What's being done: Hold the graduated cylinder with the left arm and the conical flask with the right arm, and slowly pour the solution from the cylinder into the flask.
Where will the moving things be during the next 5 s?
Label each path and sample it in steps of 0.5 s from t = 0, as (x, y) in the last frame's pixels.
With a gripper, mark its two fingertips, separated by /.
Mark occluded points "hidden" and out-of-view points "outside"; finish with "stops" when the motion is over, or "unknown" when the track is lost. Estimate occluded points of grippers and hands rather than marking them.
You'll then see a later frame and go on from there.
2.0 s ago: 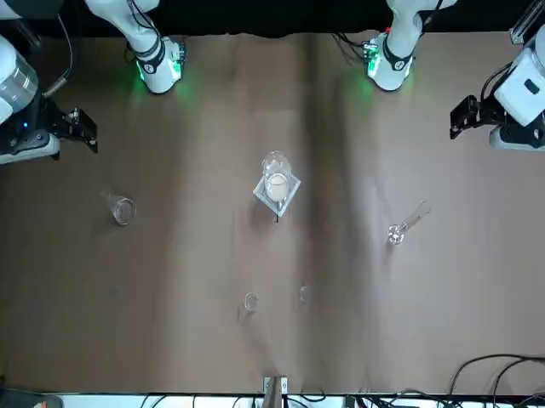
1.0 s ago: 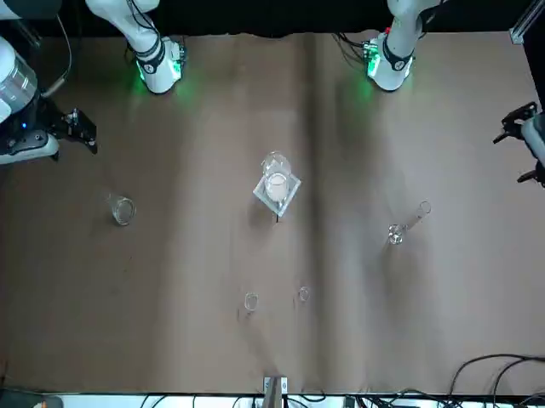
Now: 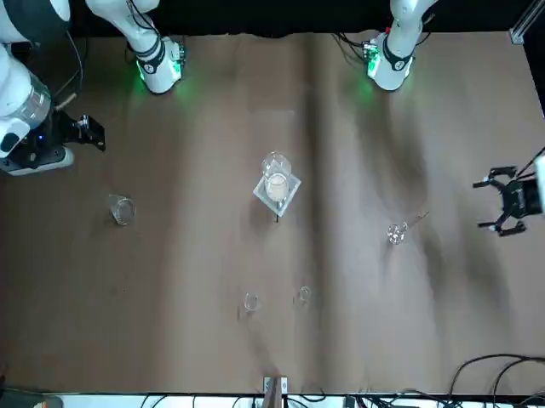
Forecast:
left gripper: (103, 150)/(68, 159) (107, 159)/(75, 172) (112, 168)/(82, 185) (104, 172)/(80, 198) (87, 174)/(71, 208) (79, 178)/(70, 214) (85, 184)/(80, 220) (93, 188)/(90, 221) (103, 190)/(101, 226) (111, 192)/(112, 227) (115, 193)/(117, 226)
right gripper: (473, 185)/(479, 225) (454, 191)/(457, 228) (434, 196)/(435, 232) (420, 195)/(417, 229) (412, 194)/(408, 227) (409, 198)/(405, 224) (406, 204)/(405, 221) (407, 212)/(406, 225) (407, 212)/(406, 226) (409, 214)/(408, 227) (411, 216)/(411, 230)

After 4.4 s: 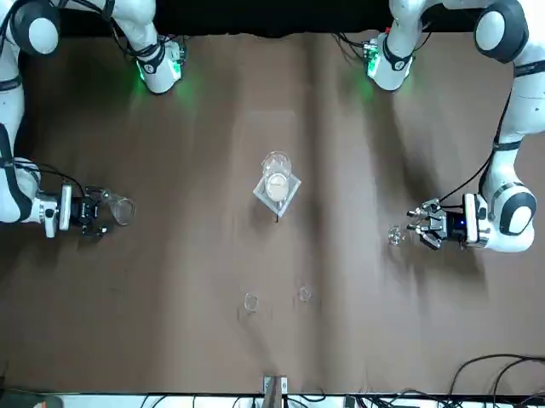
glass graduated cylinder: (410, 224) (415, 227) (408, 227) (393, 222) (376, 213) (363, 204) (349, 193) (338, 184) (329, 176) (325, 172) (326, 171)
glass conical flask: (121, 209) (121, 209) (121, 209) (121, 208) (121, 207) (120, 207) (119, 211) (114, 215) (107, 217) (102, 218) (98, 216)
left gripper: (111, 192)/(111, 228) (115, 193)/(116, 226) (117, 194)/(119, 225) (121, 195)/(121, 223) (126, 195)/(125, 224) (128, 196)/(126, 225) (127, 200)/(125, 229) (122, 203)/(120, 233) (115, 205)/(113, 237) (110, 203)/(108, 237) (105, 200)/(103, 236)
right gripper: (408, 213)/(407, 227) (413, 216)/(413, 229) (402, 215)/(401, 230) (387, 211)/(385, 228) (369, 203)/(367, 219) (354, 193)/(353, 209) (339, 182)/(337, 197) (327, 175)/(328, 190) (319, 169)/(322, 185) (315, 164)/(319, 182) (314, 163)/(319, 180)

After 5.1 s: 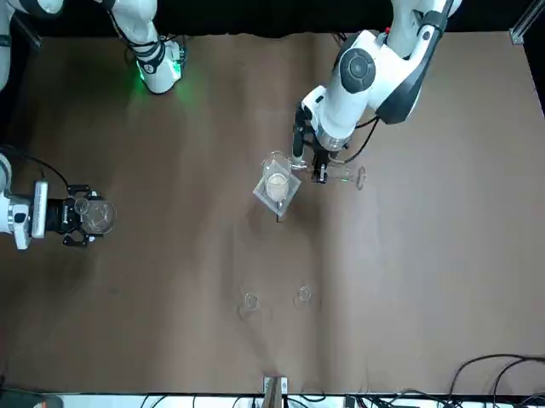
glass conical flask: (97, 215) (101, 207) (107, 202) (114, 196) (118, 190) (126, 190) (132, 190) (138, 188) (144, 186) (151, 184) (161, 183)
left gripper: (104, 199)/(102, 235) (107, 189)/(109, 227) (114, 183)/(117, 222) (121, 176)/(123, 219) (123, 170)/(127, 213) (130, 169)/(134, 213) (135, 170)/(139, 214) (140, 169)/(145, 211) (146, 167)/(152, 209) (153, 166)/(158, 207) (164, 163)/(169, 206)
right gripper: (314, 163)/(319, 180) (313, 162)/(317, 179) (310, 161)/(314, 177) (307, 161)/(310, 176) (304, 161)/(306, 176) (304, 162)/(306, 177) (306, 164)/(308, 180) stops

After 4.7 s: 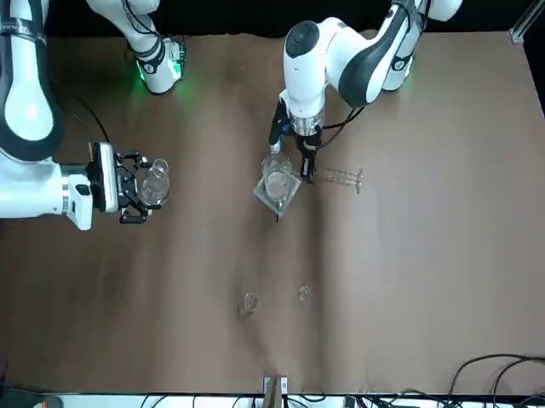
glass graduated cylinder: (324, 174) (321, 174) (330, 182) (339, 190) (348, 198) (380, 207) (405, 212) (411, 214) (408, 216) stops
glass conical flask: (154, 184) (167, 182) (183, 177) (200, 172) (217, 167) (226, 163) (233, 161) (237, 160) (240, 161) (242, 163) (245, 163)
left gripper: (156, 165)/(161, 207) (171, 162)/(175, 205) (186, 157)/(188, 199) (200, 152)/(201, 193) (215, 147)/(214, 187) (223, 145)/(220, 181) (230, 144)/(225, 176) (235, 145)/(226, 177) (238, 147)/(225, 179) stops
right gripper: (305, 165)/(307, 182) (304, 165)/(307, 182) (315, 172)/(316, 189) (326, 179)/(325, 196) (338, 187)/(335, 204) (374, 193)/(372, 210) (402, 197)/(401, 213) (408, 200)/(408, 215) (405, 204)/(405, 219) (403, 206)/(403, 223) (408, 204)/(408, 229)

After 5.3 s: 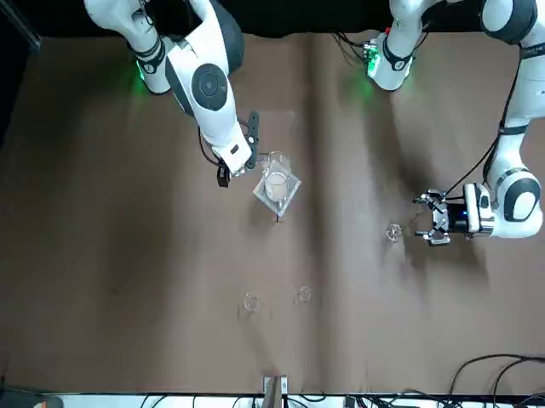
right gripper: (414, 201)/(415, 234) (441, 184)/(443, 222) (467, 168)/(472, 211) (455, 167)/(468, 206) (436, 168)/(459, 202) (430, 163)/(459, 190) (436, 150)/(469, 167) (440, 145)/(476, 156) (443, 145)/(481, 152) (446, 144)/(485, 148) (448, 143)/(487, 142)

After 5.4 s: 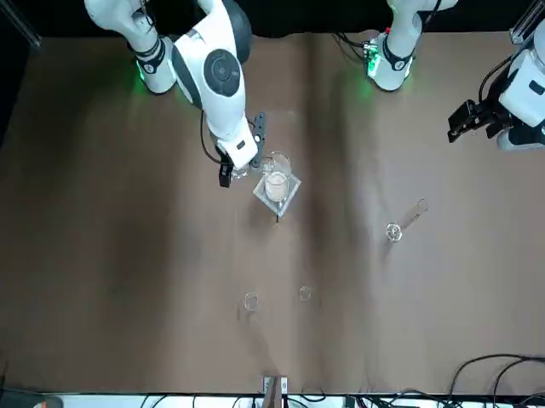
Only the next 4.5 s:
glass conical flask: (249, 164) (243, 167) (217, 180) (179, 196) (137, 205) (121, 216) (116, 225) (119, 228) stops
left gripper: (242, 150)/(227, 181) (237, 153)/(224, 185) (215, 161)/(207, 199) (174, 177)/(171, 216) (136, 184)/(136, 228) (123, 197)/(125, 237) (120, 208)/(122, 245) (122, 213)/(124, 247) stops

